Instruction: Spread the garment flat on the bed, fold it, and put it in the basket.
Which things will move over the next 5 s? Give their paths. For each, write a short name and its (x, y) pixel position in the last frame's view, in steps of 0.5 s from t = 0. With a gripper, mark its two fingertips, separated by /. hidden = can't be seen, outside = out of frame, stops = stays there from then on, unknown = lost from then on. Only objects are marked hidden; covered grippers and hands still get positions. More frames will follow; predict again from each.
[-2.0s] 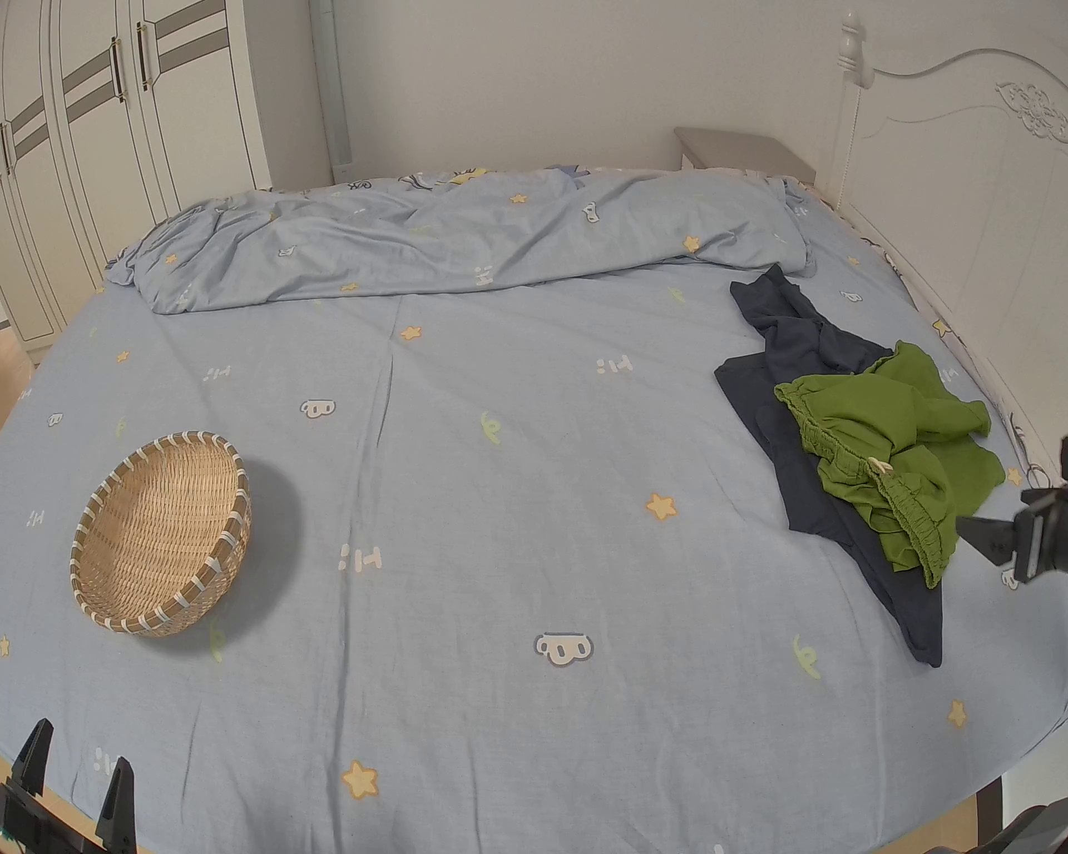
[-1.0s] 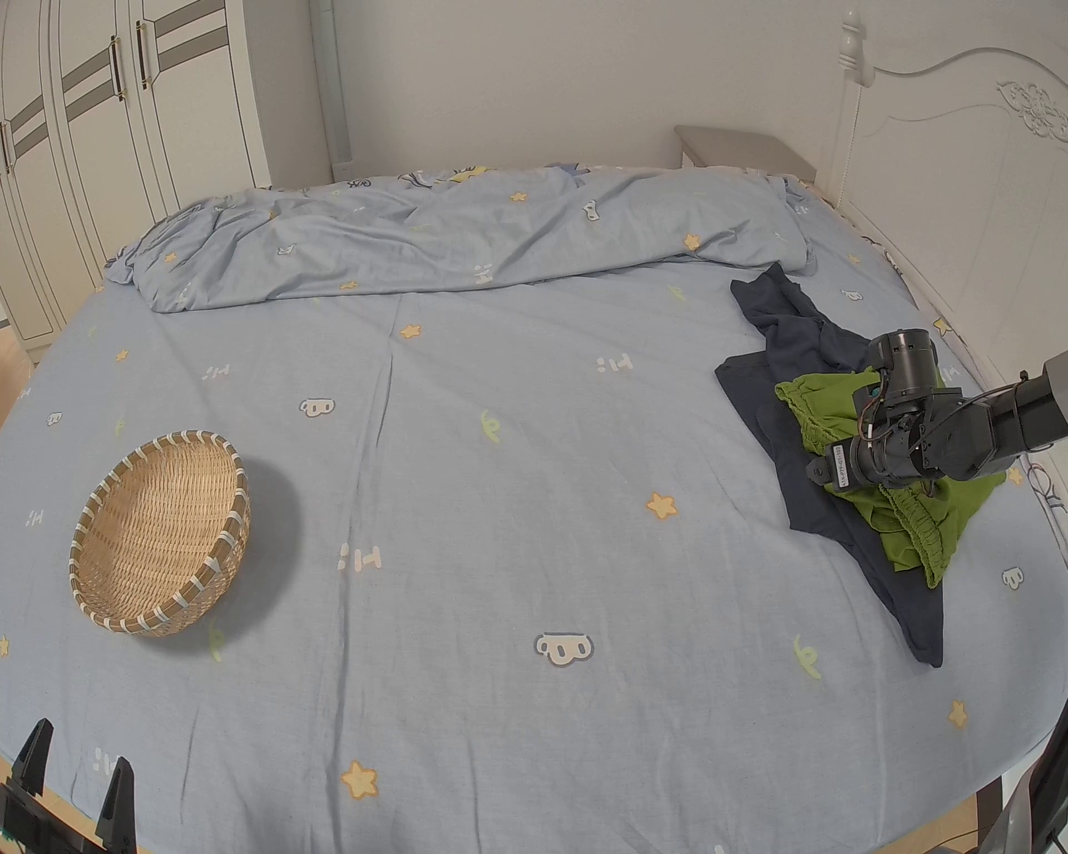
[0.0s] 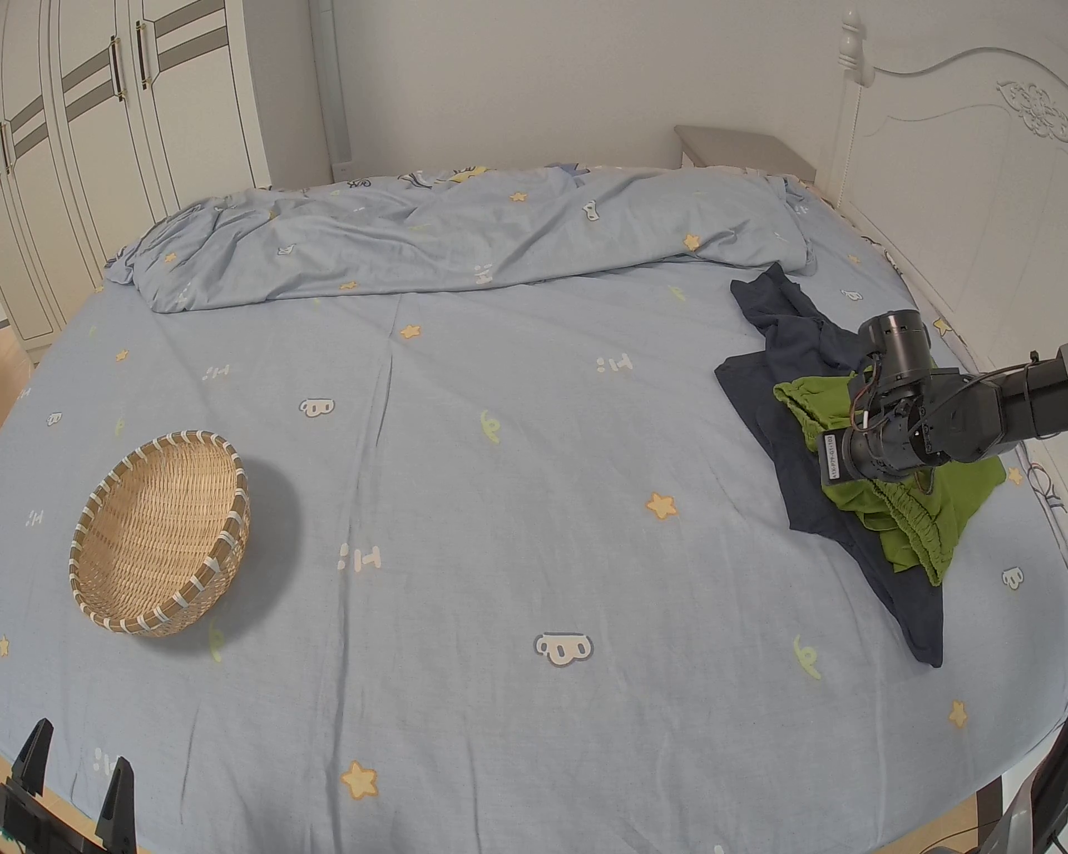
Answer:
green shorts: (894, 455) (765, 523) (677, 570) (651, 587) (625, 604) (614, 610) stops
robot's left gripper: (50, 718)/(126, 758) (50, 718)/(126, 759) (50, 718)/(126, 759) (50, 718)/(126, 758) (50, 718)/(126, 759) (50, 718)/(128, 760) outside/(41, 706) (135, 657)/(168, 730) (317, 773)/(374, 830) (385, 779)/(444, 850) (428, 747)/(490, 810)
robot's right gripper: (832, 459)/(839, 457) (653, 475)/(662, 473) (443, 464)/(457, 464) (391, 557)/(501, 543) (517, 510)/(632, 503) (755, 508)/(833, 509) (796, 508)/(869, 506) (796, 523)/(868, 517) (789, 552)/(863, 539) stops

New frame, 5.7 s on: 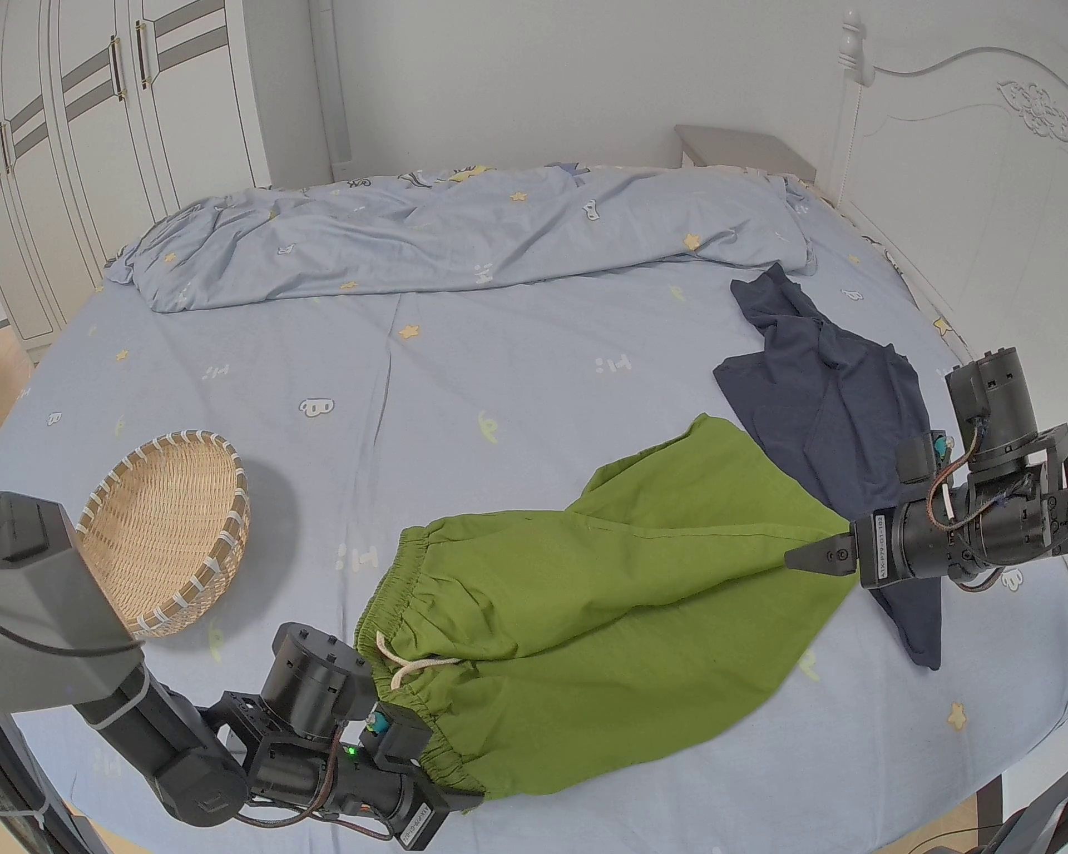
green shorts: (616, 614) (601, 618) (571, 635) (547, 648) (544, 645) (541, 643) (541, 641) (541, 649) (541, 664) (546, 696) (548, 703)
robot's left gripper: (472, 786)/(478, 793) (411, 793)/(418, 799) (346, 786)/(352, 786) (294, 795)/(300, 797) (292, 773)/(297, 775) (289, 765)/(295, 766) (287, 761)/(292, 762) (274, 748)/(279, 749) (263, 747)/(268, 748) (263, 777)/(268, 778) (264, 804)/(269, 805)
robot's right gripper: (789, 558)/(862, 544) (801, 551)/(869, 544) (824, 561)/(880, 570) (821, 609)/(865, 624) (793, 674)/(830, 678) (767, 681)/(804, 675) (771, 679)/(794, 674) (795, 678)/(798, 677) (811, 744)/(815, 742) (818, 791)/(822, 788) (823, 791)/(827, 789)

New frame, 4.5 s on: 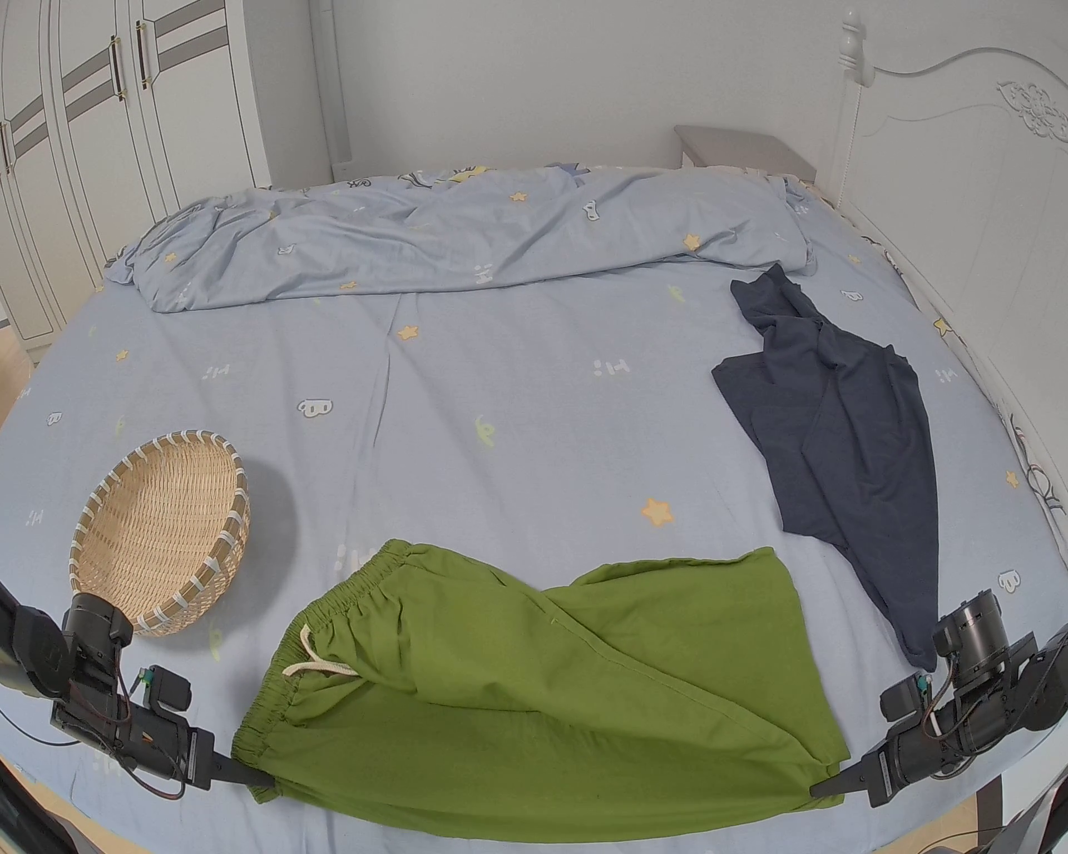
robot's left gripper: (263, 777)/(268, 778) (264, 804)/(269, 805) (268, 812)/(281, 816) (243, 791)/(289, 806) (210, 668)/(257, 653) (290, 494)/(355, 461) (353, 538)/(418, 522) (370, 573)/(437, 562) (402, 580)/(408, 580) (357, 530)/(363, 529) (326, 507)/(332, 505)
robot's right gripper: (818, 791)/(822, 788) (823, 791)/(827, 789) (819, 801)/(826, 797) (803, 807)/(850, 772) (852, 680)/(896, 652) (849, 605)/(894, 585) (839, 615)/(884, 595) (836, 621)/(881, 601) (835, 620)/(880, 602) (835, 607)/(880, 590) (808, 589)/(852, 579)

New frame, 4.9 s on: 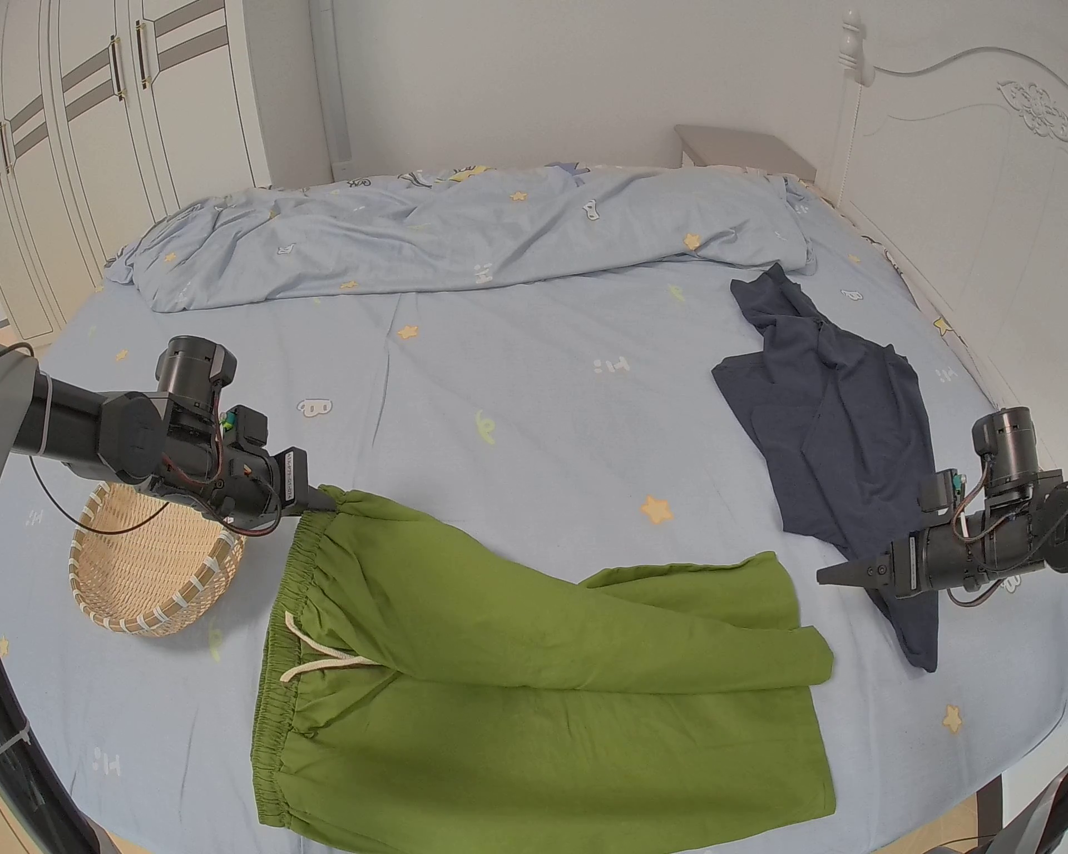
green shorts: (527, 692) (531, 700) (531, 701) (529, 699) (529, 699) (531, 683) (536, 644) (534, 623) (532, 612) (534, 607) (534, 616)
robot's left gripper: (326, 506)/(333, 504) (344, 534)/(350, 533) (343, 532)/(349, 531) (335, 528)/(341, 527) (335, 530)/(341, 529) (324, 520)/(330, 518) (290, 482)/(296, 480) (262, 451)/(267, 449) (265, 459)/(271, 457) (268, 452)/(274, 450) (276, 459)/(281, 458)
robot's right gripper: (820, 576)/(865, 566) (801, 632)/(845, 623) (797, 657)/(835, 649) (791, 674)/(827, 662) (808, 668)/(811, 667) (804, 631)/(807, 631) (810, 480)/(814, 480) (738, 385)/(743, 385) (713, 382)/(719, 382) (728, 375)/(734, 374) (716, 397)/(722, 396)

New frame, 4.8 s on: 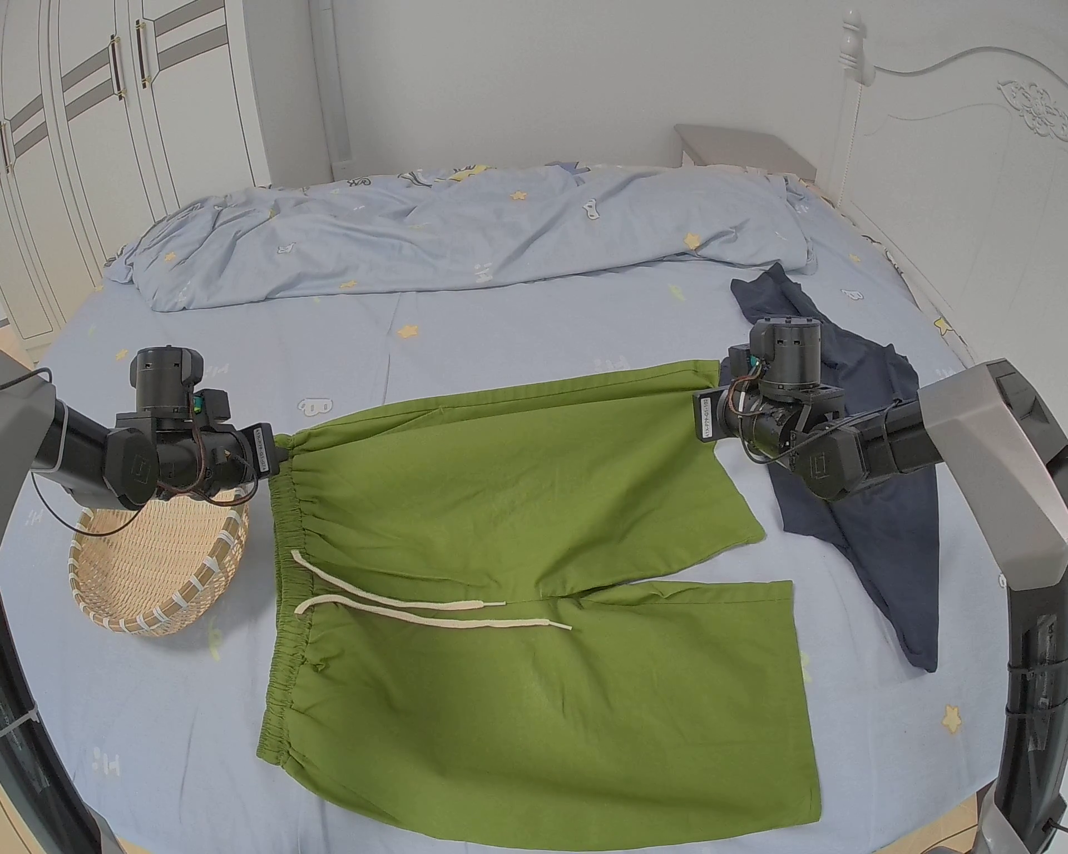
wicker basket: (160, 534) (139, 539) stops
robot's left gripper: (274, 456)/(280, 454) (263, 468)/(309, 458) (273, 456)/(337, 440) (264, 484)/(327, 451) (258, 644)/(301, 609) (261, 742)/(303, 732) (274, 761)/(316, 748) (260, 758)/(301, 747) (282, 760)/(323, 756) (276, 751)/(279, 751) (262, 759)/(266, 759)
robot's right gripper: (719, 392)/(724, 391) (696, 409)/(732, 402) (674, 406)/(744, 393) (742, 373)/(814, 376) (796, 494)/(852, 518) (820, 519)/(871, 545) (814, 530)/(865, 553) (811, 535)/(863, 557) (807, 543)/(859, 563) (807, 544)/(859, 564) (800, 636)/(855, 643)

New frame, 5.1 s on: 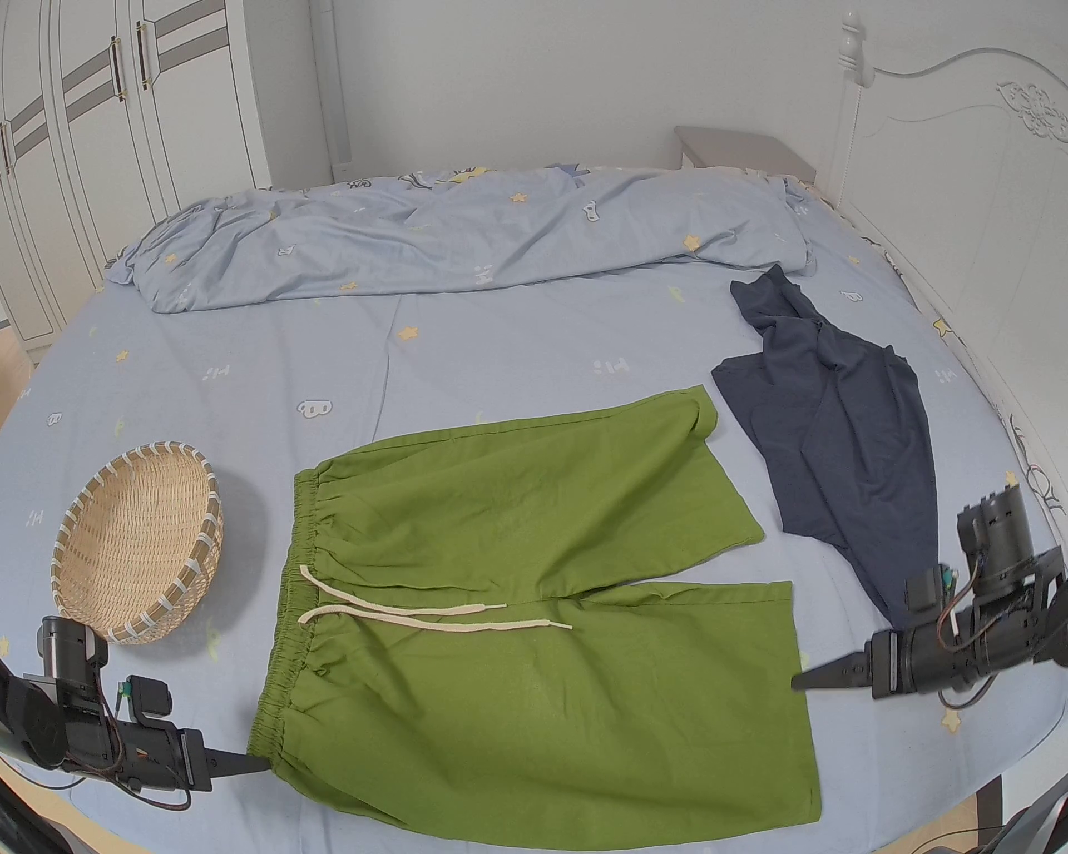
green shorts: (532, 625) (532, 625) (532, 625) (532, 626) (532, 626) (532, 627) (535, 636) (536, 644) (536, 647) (531, 597) (537, 527)
robot's left gripper: (264, 763)/(267, 762) (262, 759)/(265, 758) (257, 752)/(261, 752) (258, 753)/(261, 752) (258, 752)/(261, 752) (258, 753)/(261, 752) (260, 768)/(263, 767) (256, 785)/(259, 785) (255, 789)/(258, 789) (232, 714)/(235, 713) (222, 517)/(225, 513)
robot's right gripper: (796, 679)/(852, 678) (783, 835)/(834, 810) (765, 842)/(816, 819) (750, 839)/(798, 818) (753, 836)/(799, 816) (800, 839)/(803, 837) (812, 849)/(815, 847) outside outside (822, 709)/(825, 707) (791, 437)/(795, 438)

